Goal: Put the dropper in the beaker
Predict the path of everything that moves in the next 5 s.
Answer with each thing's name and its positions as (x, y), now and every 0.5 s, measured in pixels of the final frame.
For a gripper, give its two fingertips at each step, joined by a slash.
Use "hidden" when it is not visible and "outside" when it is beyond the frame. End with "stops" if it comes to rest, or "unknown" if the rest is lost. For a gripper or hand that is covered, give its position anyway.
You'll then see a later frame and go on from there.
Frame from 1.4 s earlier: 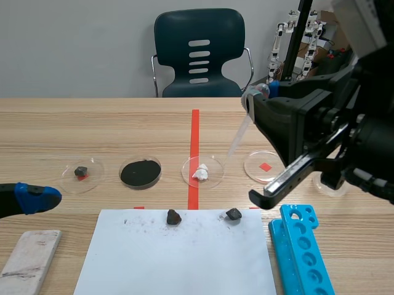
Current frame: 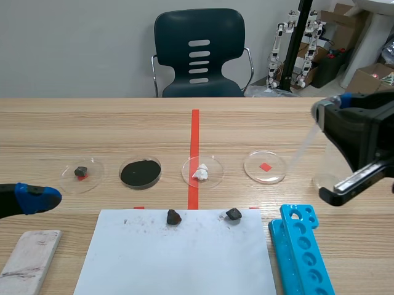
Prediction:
clear plastic dropper: (312, 133) (378, 119) (391, 117) (390, 115) (365, 136) (368, 145) (370, 145) (370, 148) (363, 150) (357, 152) (351, 153)
robot's right gripper: (318, 109)/(319, 108) outside outside outside (373, 114)/(375, 114) (377, 124)/(378, 124) (382, 121)/(383, 121) (382, 124)/(384, 123) (367, 126)/outside (359, 128)/outside (359, 128)/outside

